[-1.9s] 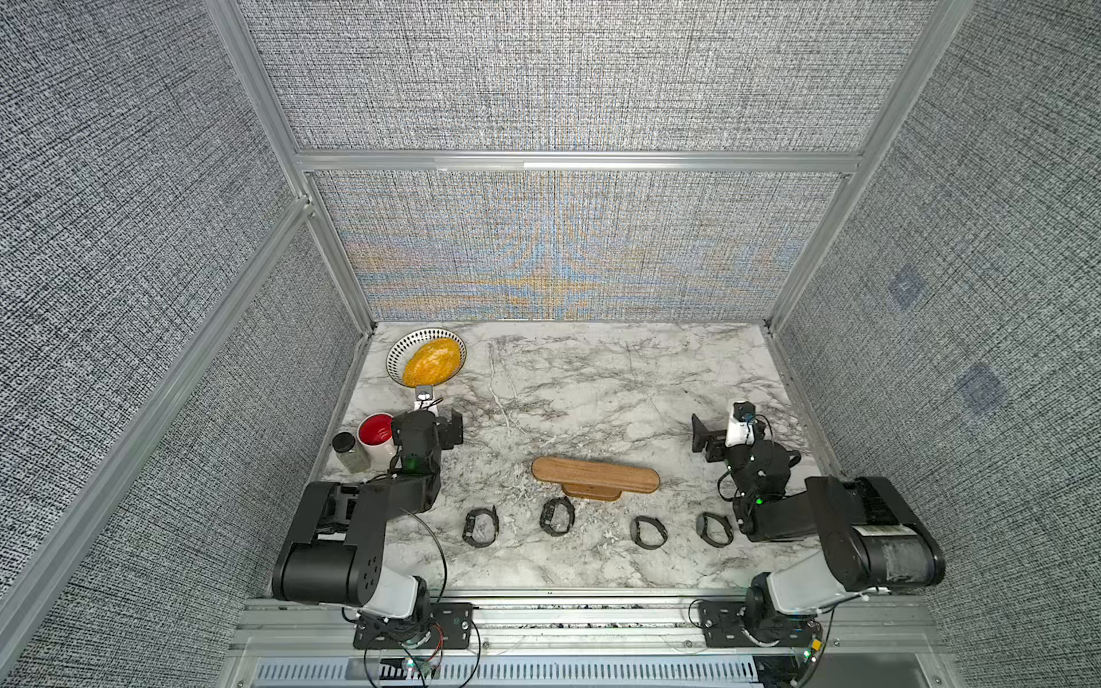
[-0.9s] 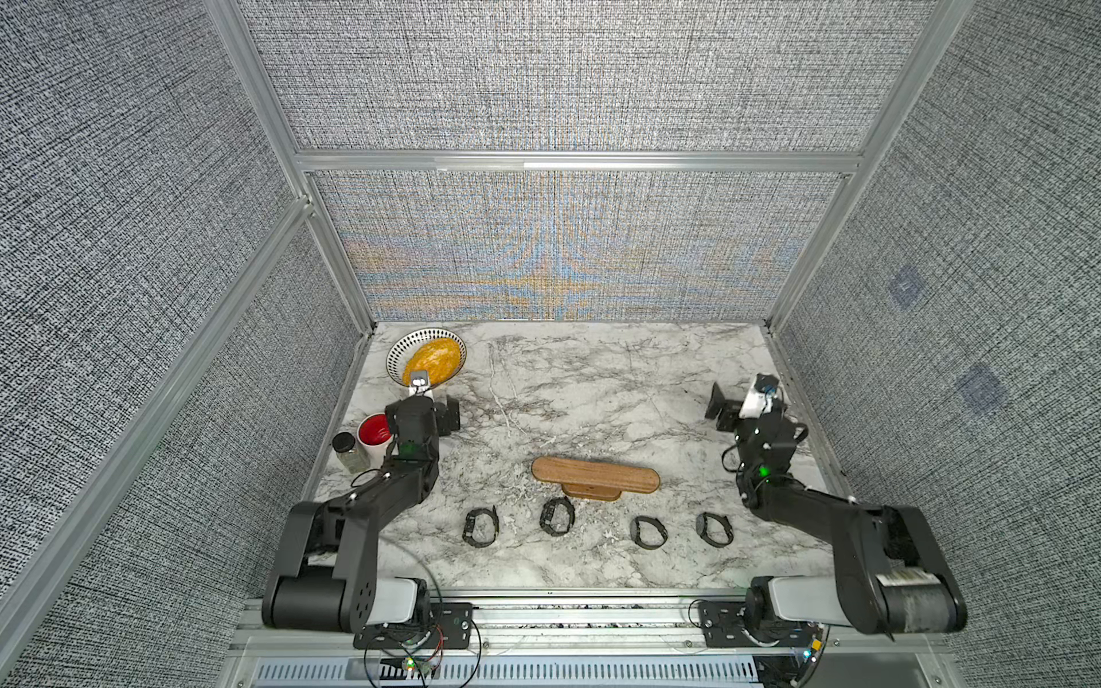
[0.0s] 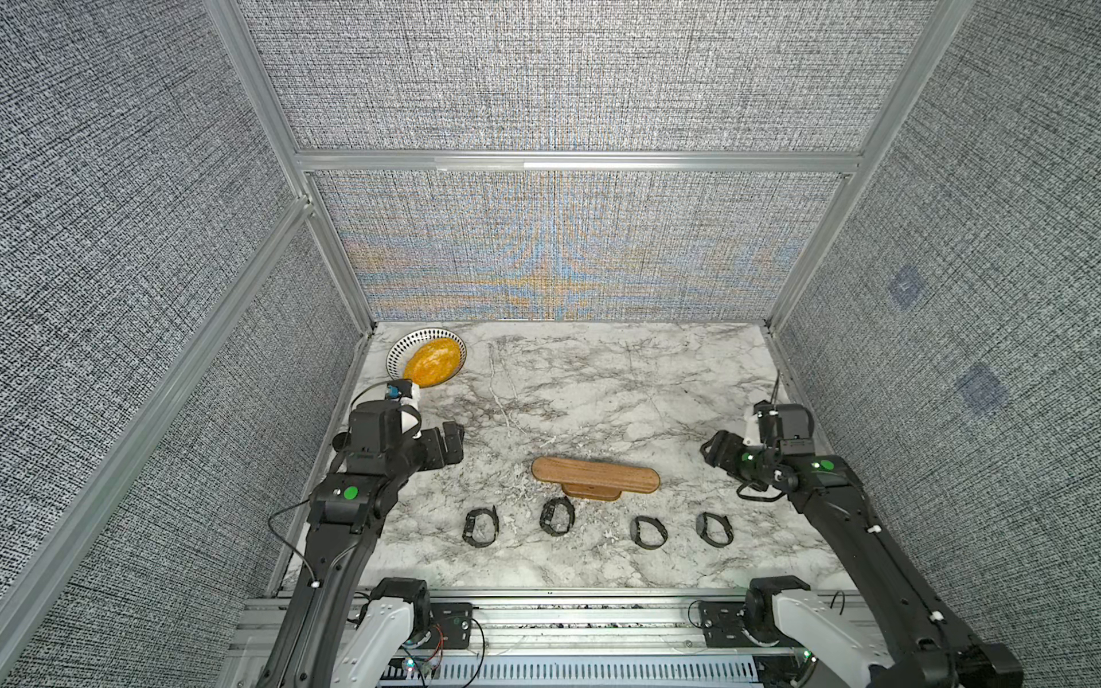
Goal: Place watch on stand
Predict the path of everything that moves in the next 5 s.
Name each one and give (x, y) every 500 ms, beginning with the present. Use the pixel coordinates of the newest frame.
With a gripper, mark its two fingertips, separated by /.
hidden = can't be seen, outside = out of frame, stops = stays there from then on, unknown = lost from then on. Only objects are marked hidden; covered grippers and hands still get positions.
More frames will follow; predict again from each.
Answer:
black wristwatch: (714, 528) (714, 528) (714, 528) (714, 528) (714, 528) (716, 530) (697, 487) (647, 423) (612, 435) (598, 435) (594, 437)
robot's left gripper: (415, 435)/(462, 428) (443, 456)/(486, 451) (470, 467)/(512, 469) (477, 470)/(519, 476) (482, 474)/(523, 480) (483, 475)/(524, 482) (488, 476)/(529, 480) (526, 453)/(558, 447) (558, 442)/(582, 433) (575, 438)/(594, 432) (586, 445)/(601, 442)
robot's right gripper: (702, 448)/(729, 463) (692, 497)/(715, 507) (701, 516)/(720, 524) (701, 522)/(713, 527) (700, 523)/(708, 526) (705, 521)/(706, 522) (689, 479)/(692, 481) (647, 419)/(649, 419) (614, 432)/(615, 431) (603, 432)/(604, 431) (601, 431)/(601, 430)

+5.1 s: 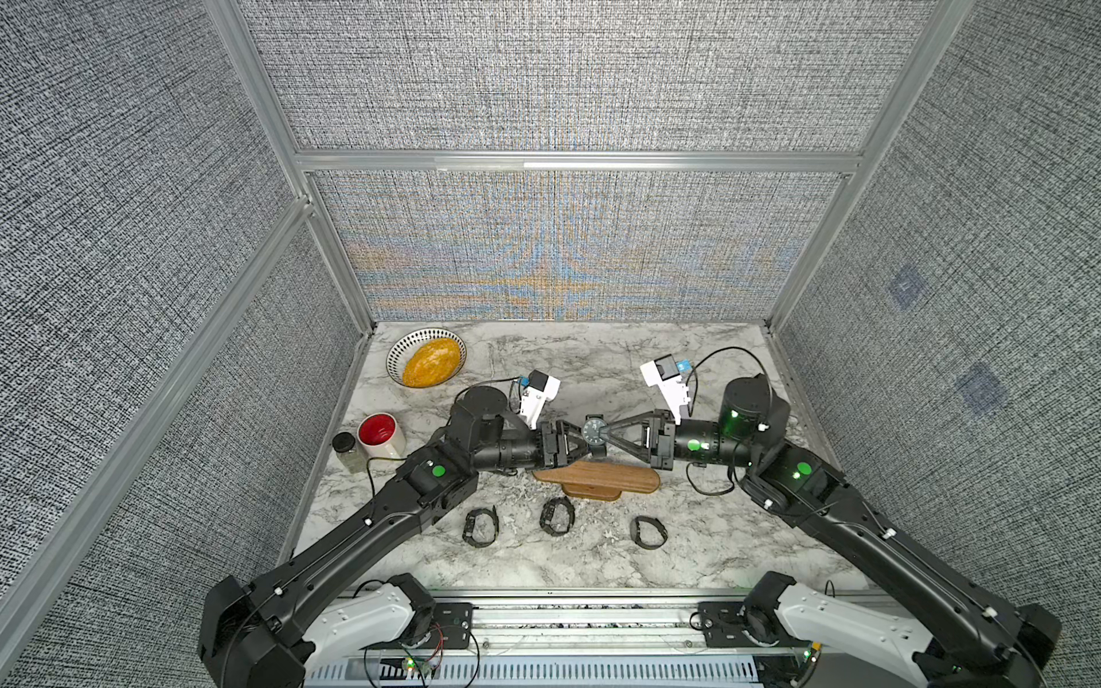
black wristwatch: (594, 437) (592, 438) (594, 439) (593, 441) (585, 451) (576, 461) stops
robot's left gripper: (587, 444)/(602, 441) (594, 440)/(604, 437) (600, 438)/(604, 436) (597, 443)/(598, 442) (582, 457)/(583, 456) (575, 463)/(577, 462) stops
robot's right gripper: (599, 432)/(600, 431) (596, 435)/(597, 434) (598, 434)/(599, 433) (595, 434)/(600, 430) (591, 441)/(620, 436) (576, 467)/(610, 456) (574, 478)/(602, 469) (567, 480)/(590, 471) stops

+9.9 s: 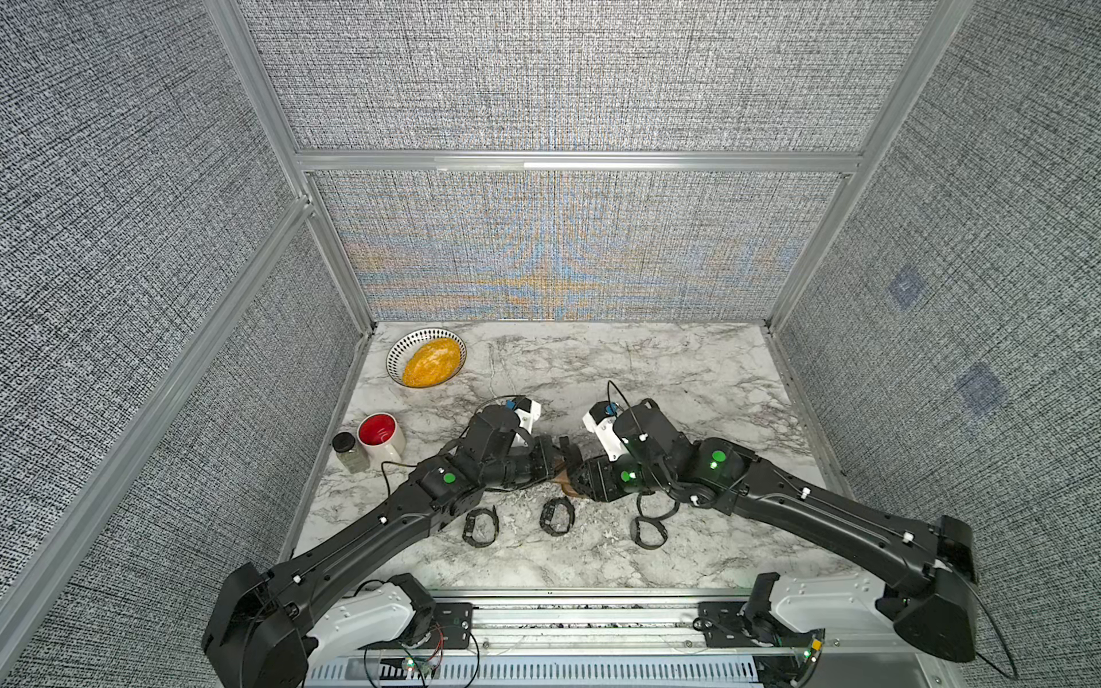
black wristwatch: (571, 459) (575, 461) (605, 457) (659, 468) (665, 477) (656, 479) (644, 477) (628, 474) (611, 470) (602, 467) (602, 466)
robot's left gripper: (572, 459)/(573, 458) (568, 464)/(570, 463) (556, 470)/(579, 463) (519, 469)/(560, 464) (517, 473)/(556, 468) (523, 473)/(556, 467) (532, 476)/(559, 470) (538, 475)/(562, 470) (543, 475)/(566, 471) (542, 476)/(564, 471) (531, 477)/(564, 471)
robot's right gripper: (571, 480)/(587, 475) (576, 467)/(594, 463) (603, 452)/(622, 451) (661, 466)/(682, 466) (662, 477)/(683, 477) (651, 476)/(670, 477) (639, 475)/(658, 474) (624, 473)/(643, 471) (604, 470)/(623, 467) (595, 468)/(614, 465) (583, 471)/(618, 466)

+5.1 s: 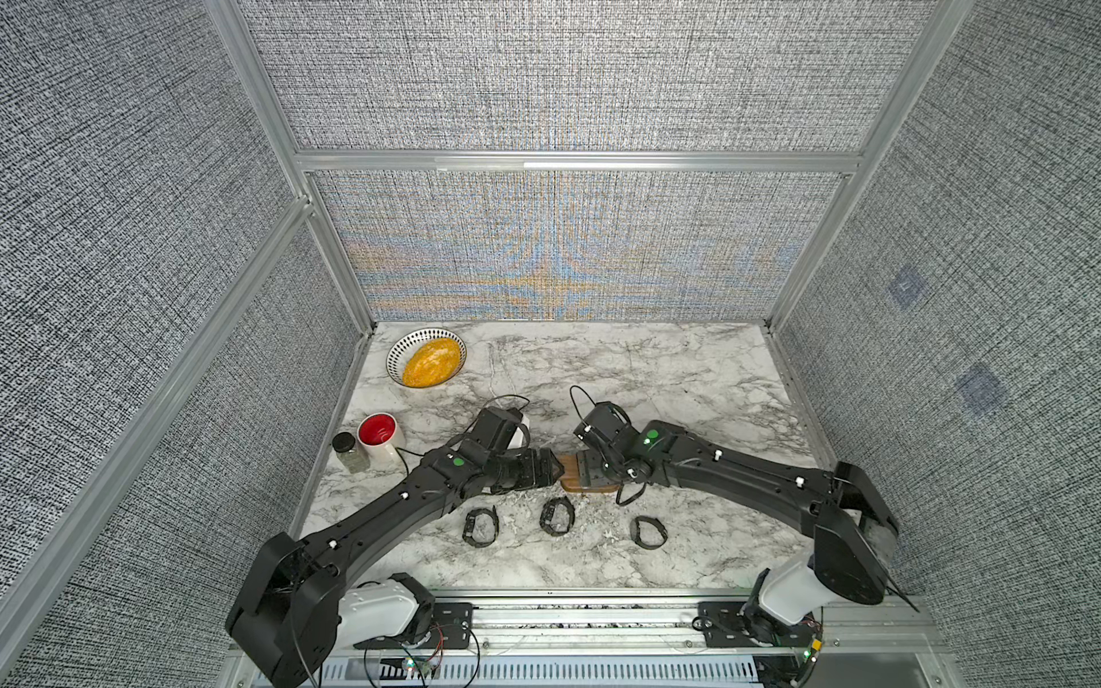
black wristwatch: (649, 531) (649, 531) (649, 531) (648, 531) (642, 528) (633, 515) (618, 484) (600, 465) (584, 459) stops
robot's left gripper: (528, 477)/(563, 471) (514, 480)/(551, 475) (519, 486)/(555, 481) (522, 485)/(556, 481) (524, 485)/(558, 480) (525, 487)/(558, 482) (554, 478)/(577, 471) (576, 470)/(595, 463) (585, 468)/(601, 462) (590, 458)/(601, 452) (595, 452)/(596, 452)
robot's right gripper: (583, 470)/(619, 465) (605, 486)/(639, 482) (636, 534)/(662, 534) (631, 534)/(649, 533) (633, 531)/(640, 530) (628, 515)/(632, 515) (611, 479)/(613, 479) (596, 464)/(597, 463) (582, 455)/(584, 454) stops

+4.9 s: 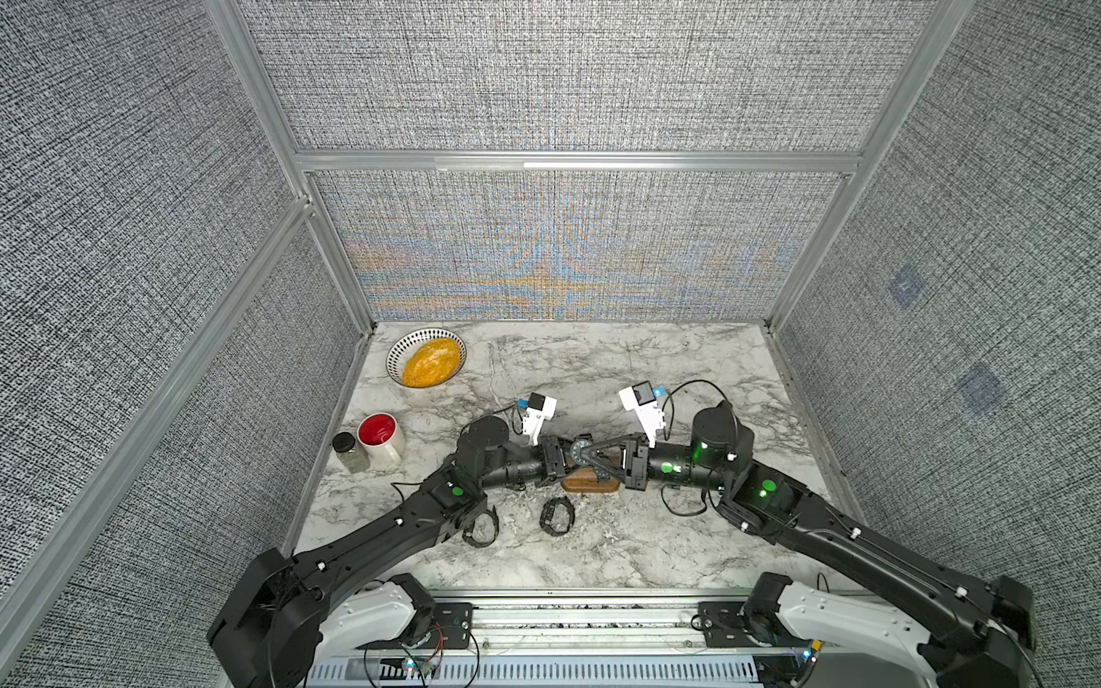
black wristwatch: (581, 454) (585, 456) (566, 473) (560, 472) stops
robot's left gripper: (594, 454)/(597, 452) (588, 458)/(589, 457) (566, 476)/(567, 475) (562, 473)/(563, 472) stops
robot's right gripper: (580, 453)/(582, 452) (584, 448)/(589, 447) (577, 463)/(603, 461) (555, 498)/(588, 488) (553, 499)/(584, 492) (550, 492)/(574, 487) stops

